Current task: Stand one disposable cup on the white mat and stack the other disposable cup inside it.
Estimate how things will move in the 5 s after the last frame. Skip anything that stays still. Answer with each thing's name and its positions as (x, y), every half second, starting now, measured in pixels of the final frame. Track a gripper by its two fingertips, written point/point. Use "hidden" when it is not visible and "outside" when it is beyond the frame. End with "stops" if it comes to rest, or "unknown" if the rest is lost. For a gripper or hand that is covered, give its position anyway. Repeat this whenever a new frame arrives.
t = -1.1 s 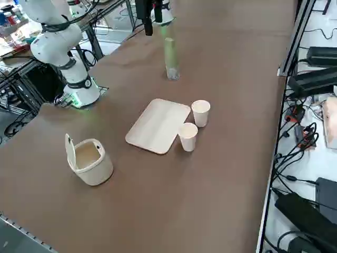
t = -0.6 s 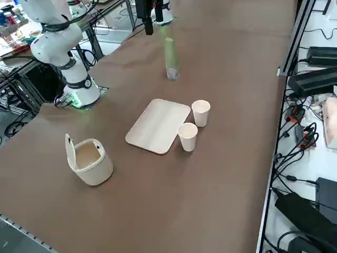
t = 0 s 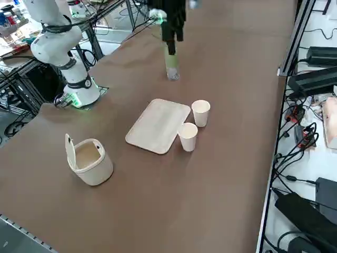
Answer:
white paper cup: (201, 113) (201, 113) (201, 113) (201, 113) (201, 113) (195, 106) (186, 108) (176, 111) (166, 115) stops
gripper: (171, 54)/(180, 41) (195, 85)/(199, 72) (203, 99)/(206, 87) (201, 107)/(203, 96) (202, 106)/(202, 104) (200, 99)/(200, 99) (183, 100)/(183, 99) (171, 106)/(171, 105) (166, 108)/(167, 107) (167, 109)/(170, 103) (180, 99)/(186, 86)

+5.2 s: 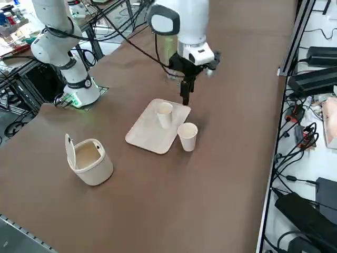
white paper cup: (188, 137) (188, 137) (188, 136) (189, 136) (186, 131) (172, 112) (162, 98) (162, 99) (162, 100) (163, 105) (164, 110)
gripper: (185, 105)/(191, 92) (187, 129)/(192, 116) (186, 132)/(191, 120) (188, 130)/(189, 126) (191, 123)/(191, 123) (175, 93)/(175, 93) (163, 88)/(163, 88) (165, 89)/(165, 89) (164, 91)/(164, 90) (164, 94)/(166, 90) (169, 89)/(176, 77)

